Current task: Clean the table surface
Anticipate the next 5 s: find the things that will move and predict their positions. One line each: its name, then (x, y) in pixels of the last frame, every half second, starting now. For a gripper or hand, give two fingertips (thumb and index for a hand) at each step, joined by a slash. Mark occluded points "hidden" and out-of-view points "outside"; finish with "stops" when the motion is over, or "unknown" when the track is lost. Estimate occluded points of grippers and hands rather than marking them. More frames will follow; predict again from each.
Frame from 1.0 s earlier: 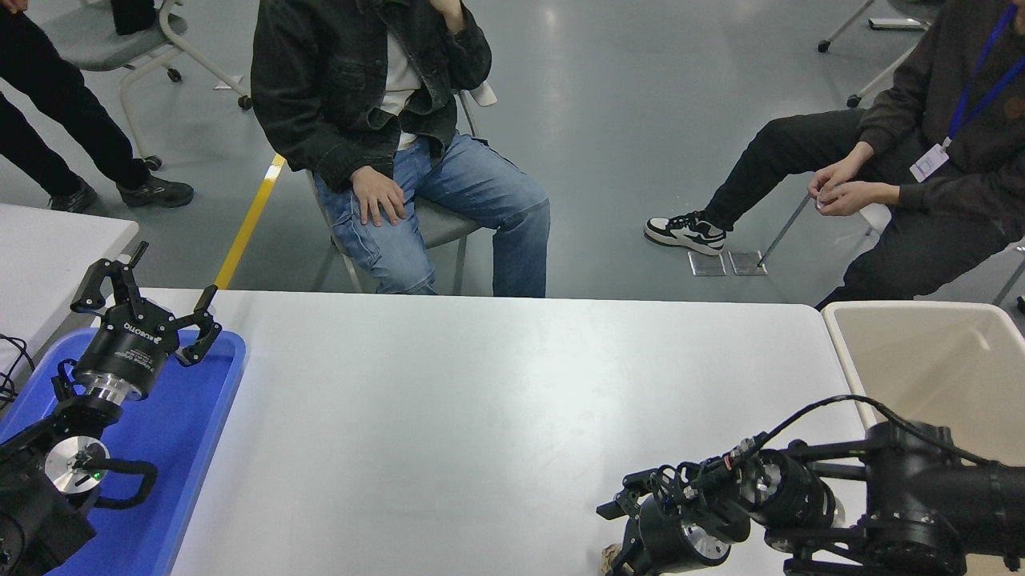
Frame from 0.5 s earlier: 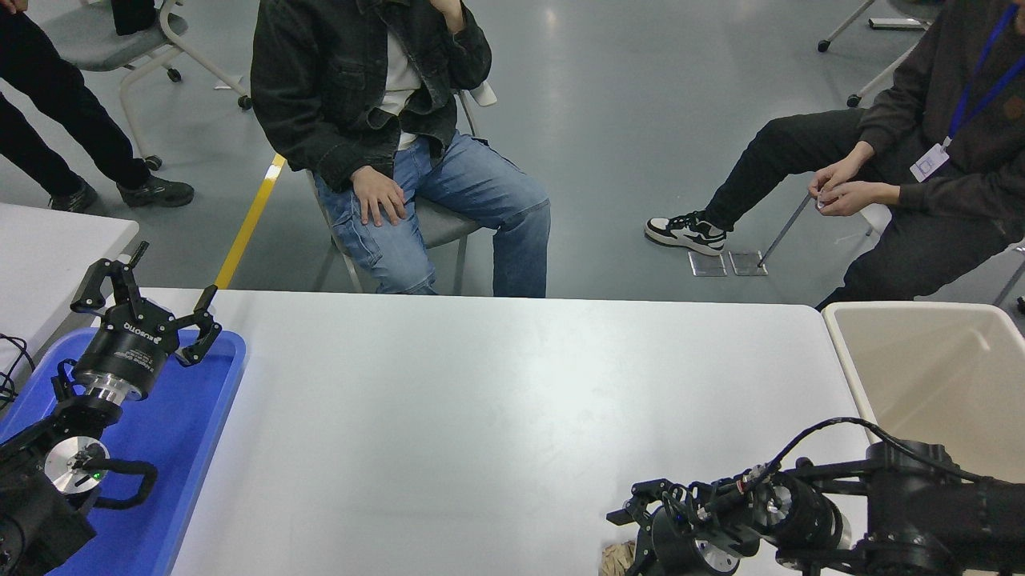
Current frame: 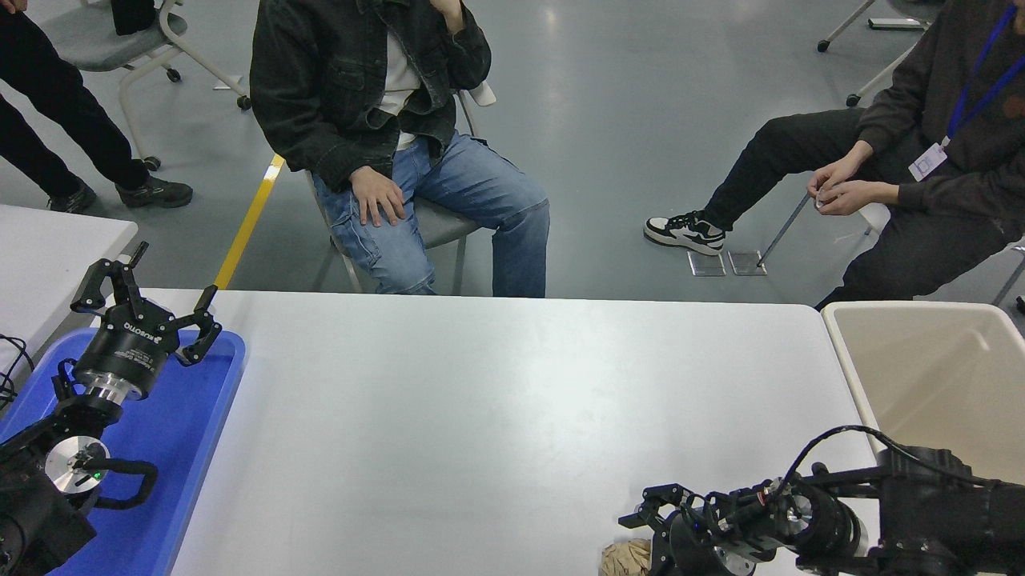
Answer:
crumpled brown paper: (628, 562) (628, 562) (629, 562) (619, 547) (592, 495) (576, 396) (602, 312) (745, 224) (909, 221) (1011, 246) hidden
left hand: (402, 197)/(396, 224) (402, 197)/(396, 224) (402, 197)/(396, 224) (403, 198)/(397, 224) (403, 199)/(397, 224) (410, 209)/(405, 232) (417, 211)/(413, 240) stops
robot's right gripper: outside/(618, 539) outside/(621, 547) outside (616, 568)/(616, 568) (578, 515)/(578, 515) (560, 419)/(560, 419) (577, 339)/(577, 339) (706, 240)/(706, 240) (892, 232)/(892, 232) outside outside

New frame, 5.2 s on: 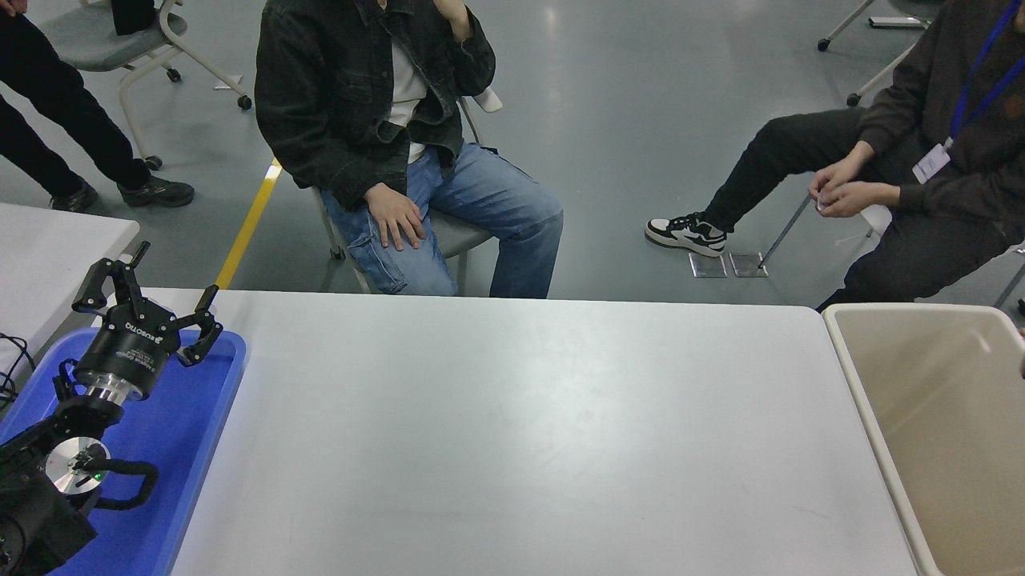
crumpled brown paper: hidden (971, 415) (967, 408) (935, 420) hidden hidden hidden hidden hidden hidden hidden
robot's right gripper: outside (958, 416)/(958, 416) (955, 410)/(955, 410) (923, 398)/(996, 418) (925, 396)/(998, 416) (935, 370)/(1005, 398) (922, 291)/(938, 345) (830, 247)/(796, 300) (740, 229)/(697, 279) (756, 230)/(707, 273) unknown

